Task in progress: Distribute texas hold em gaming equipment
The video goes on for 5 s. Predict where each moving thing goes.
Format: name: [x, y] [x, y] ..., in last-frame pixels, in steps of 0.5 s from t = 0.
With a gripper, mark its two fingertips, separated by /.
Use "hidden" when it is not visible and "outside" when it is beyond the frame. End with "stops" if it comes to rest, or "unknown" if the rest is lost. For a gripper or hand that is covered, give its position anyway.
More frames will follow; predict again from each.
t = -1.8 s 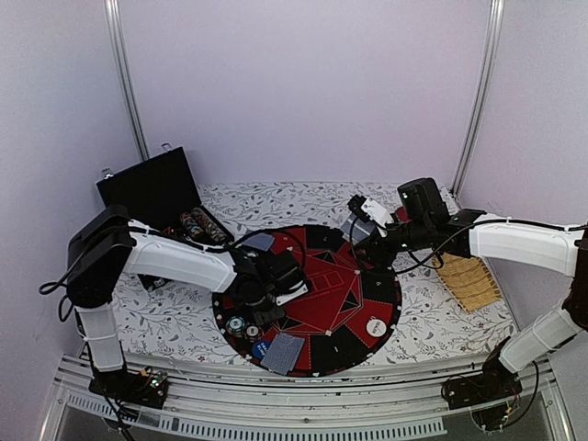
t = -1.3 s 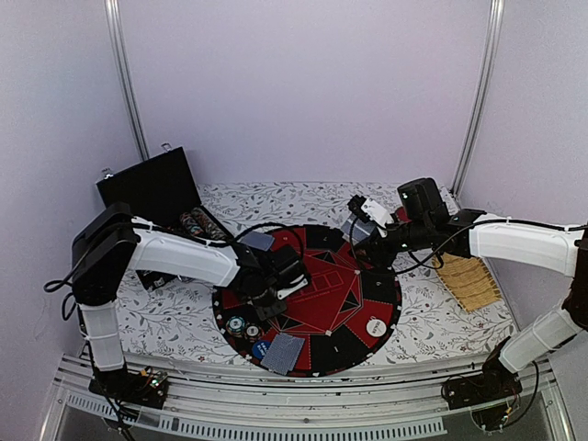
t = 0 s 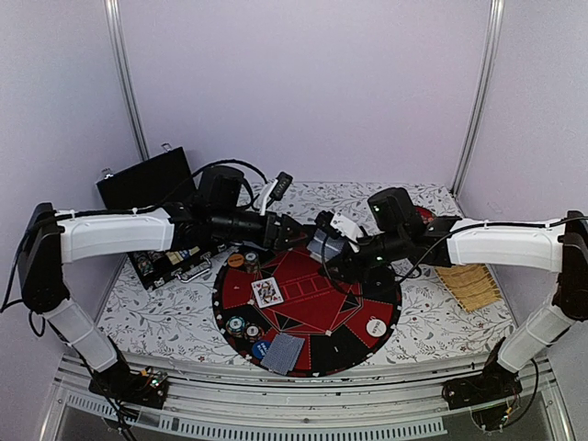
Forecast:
low diamonds playing card: [324, 244] [314, 247] [313, 246] [309, 243] [306, 239] [294, 225] [262, 214] hidden hidden hidden hidden
high diamonds playing card: hidden hidden hidden hidden hidden [324, 240] [355, 222] [380, 214] [385, 213] stops
deck of blue-backed cards: [325, 247] [316, 250] [316, 250] [316, 250] [316, 250] [325, 243] [355, 224] [380, 216] [385, 214] stops
left gripper: [312, 231]/[310, 239] [310, 232]/[307, 239] [307, 232]/[306, 235] [304, 229]/[303, 232] [300, 226]/[299, 229] [282, 212]/[281, 215] [257, 203]/[256, 206] [295, 266]/[294, 268] [296, 301]/[297, 302] [298, 309]/[303, 307] [290, 317]/[311, 309]
right gripper: [329, 255]/[328, 262] [321, 256]/[320, 264] [321, 256]/[320, 264] [321, 256]/[320, 264] [321, 256]/[320, 264] [329, 249]/[328, 257] [356, 231]/[355, 238] [379, 223]/[378, 230] stops

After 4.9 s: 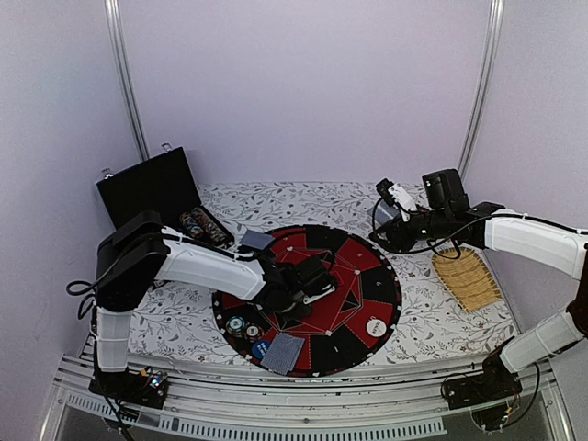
high diamonds playing card: [385, 213] [385, 213] [385, 215] [345, 236] [316, 245] [312, 244] [306, 240] [300, 223] [290, 217] hidden hidden
blue-backed playing card: hidden hidden hidden hidden hidden hidden hidden [328, 243] [380, 210] [394, 209] [395, 209]
deck of blue-backed cards: [385, 214] [385, 214] [385, 216] [345, 238] [317, 248] [315, 248] [315, 248] [328, 245] [380, 212] [394, 209] [395, 209]
left gripper: [289, 317]/[311, 310] [291, 316]/[312, 308] [308, 282]/[302, 288] [311, 238]/[304, 249] [311, 234]/[308, 242] [308, 234]/[307, 239] [302, 229]/[301, 232] [294, 215]/[293, 218] [290, 220]/[289, 223] [310, 275]/[309, 278] [312, 289]/[313, 289]
right gripper: [383, 221]/[382, 229] [383, 221]/[382, 229] [383, 223]/[382, 230] [349, 245]/[348, 253] [323, 254]/[322, 262] [321, 255]/[320, 262] [321, 254]/[320, 262] [333, 252]/[332, 259] [379, 219]/[379, 226] [393, 218]/[392, 225] [393, 218]/[392, 225]

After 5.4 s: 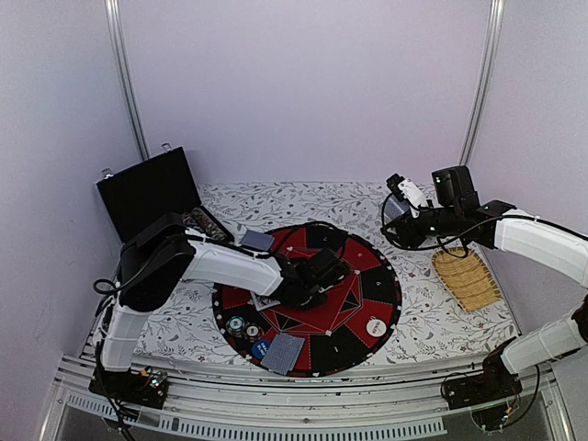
blue-backed playing card: [396, 209] [396, 209] [395, 209] [359, 228] [329, 243] [325, 243] [323, 243] [319, 235] [302, 210] [311, 225] [330, 265]
blue-backed playing card: hidden hidden hidden hidden hidden hidden hidden [331, 242] [345, 232] [367, 216] [374, 218]
deck of blue-backed cards: [396, 209] [396, 209] [395, 210] [359, 229] [329, 245] [327, 246] [327, 246] [330, 244] [345, 234] [367, 218] [374, 220]
left gripper: [314, 300]/[317, 300] [308, 307]/[326, 300] [336, 271]/[324, 281] [332, 241]/[321, 254] [323, 227]/[319, 236] [320, 232]/[318, 236] [317, 232]/[316, 234] [312, 224]/[311, 227] [290, 203]/[289, 206] [302, 216]/[300, 218] [324, 254]/[322, 256]
right gripper: [394, 218]/[393, 225] [394, 218]/[393, 225] [393, 218]/[392, 226] [362, 237]/[361, 244] [335, 252]/[335, 259] [333, 253]/[332, 260] [333, 253]/[332, 260] [335, 251]/[334, 258] [349, 241]/[348, 248] [370, 226]/[369, 233] [377, 228]/[376, 235]

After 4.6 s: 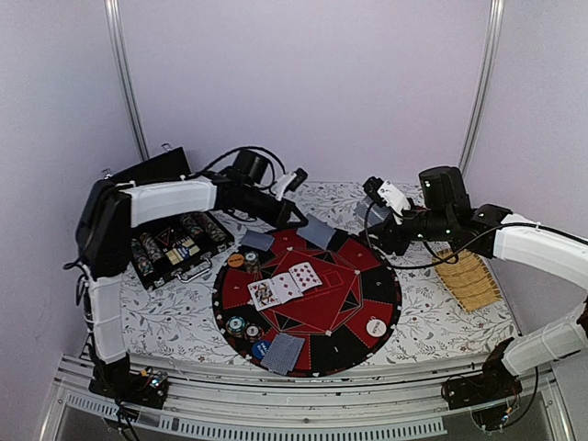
blue-backed playing card: [315, 232] [333, 273] [330, 272] stops
blue-backed playing card: [372, 212] [374, 220] [374, 220] [374, 220] [375, 221] [368, 228] [349, 238] [347, 236] [341, 230] [326, 213] [313, 200]
deck of blue-backed cards: [372, 214] [374, 221] [374, 222] [374, 222] [375, 223] [368, 230] [350, 239] [348, 238] [350, 238] [358, 235] [373, 228]
left gripper: [308, 221]/[306, 224] [328, 262]/[326, 264] [326, 262]/[324, 264] [329, 259]/[319, 264] [333, 255]/[315, 261] [334, 209]/[328, 215] [342, 223]/[335, 231] [341, 224]/[337, 229] [334, 219]/[333, 222] [314, 202]/[313, 205] [298, 191]/[297, 194]
right gripper: [375, 222]/[374, 230] [378, 230]/[377, 237] [378, 230]/[377, 238] [378, 231]/[377, 238] [378, 231]/[377, 238] [372, 237]/[371, 245] [355, 247]/[354, 254] [354, 245]/[353, 253] [355, 245]/[354, 252] [362, 243]/[361, 250] [373, 236]/[372, 243]

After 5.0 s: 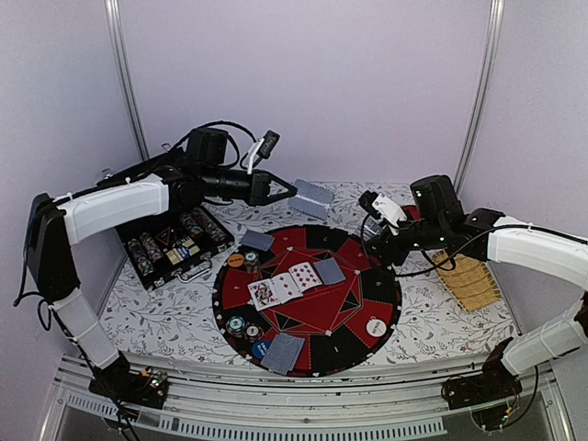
blue-backed playing card: [311, 199] [332, 204] [340, 214] [340, 220] [337, 230] [338, 236] [337, 247] [332, 282] [328, 307] [326, 317] [326, 327]
deck of blue-backed cards: [374, 228] [364, 233] [356, 232] [353, 235] [350, 241] [349, 245] [348, 254] [341, 288] [335, 311] [333, 320] [334, 328]
left gripper: [297, 190]/[296, 193] [320, 195]/[319, 197] [330, 204]/[329, 207] [333, 209]/[332, 212] [330, 220]/[328, 223] [329, 225]/[328, 228] [328, 236]/[327, 239] [324, 270]/[322, 273] [321, 295]/[319, 298] [320, 307]/[319, 309] [321, 316]/[319, 319]
right gripper: [374, 235]/[373, 243] [367, 241]/[366, 248] [359, 239]/[358, 246] [357, 243]/[356, 250] [356, 249]/[355, 256] [356, 252]/[355, 259] [354, 262]/[353, 269] [348, 294]/[347, 301] [342, 317]/[341, 324] [337, 326]/[336, 333] [335, 331]/[334, 339]

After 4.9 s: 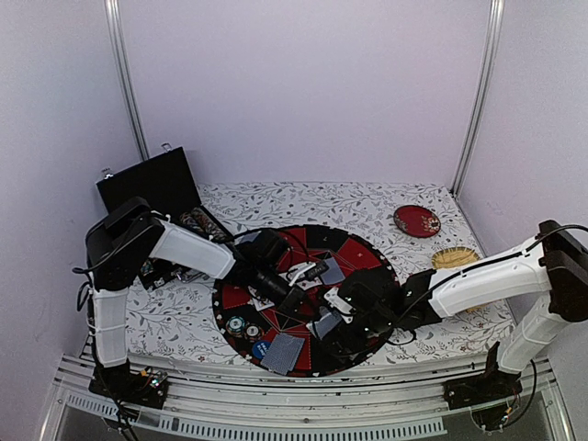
blue-backed playing card: [324, 326] [333, 329] [338, 332] [337, 335] [335, 337] [334, 338] [334, 338] [334, 339] [333, 340] [332, 343] [331, 319]
deck of blue-backed cards: [332, 327] [345, 331] [348, 331] [348, 333] stops
left gripper: [320, 316]/[318, 319] [327, 316]/[325, 319] [331, 317]/[329, 320] [329, 321]/[328, 324] [328, 323]/[327, 326] [330, 322]/[326, 326] [329, 324]/[323, 328] [326, 328]/[322, 332] [323, 332]/[320, 334] [320, 332]/[318, 334] [315, 308]/[313, 311]
right gripper: [333, 333]/[333, 340] [344, 323]/[341, 336] [360, 296]/[363, 302] [355, 309]/[358, 313] [355, 314]/[357, 318] [357, 317]/[359, 321] [358, 319]/[360, 322] [358, 319]/[360, 322] [358, 319]/[360, 322] [359, 318]/[361, 322] [361, 322]/[363, 326]

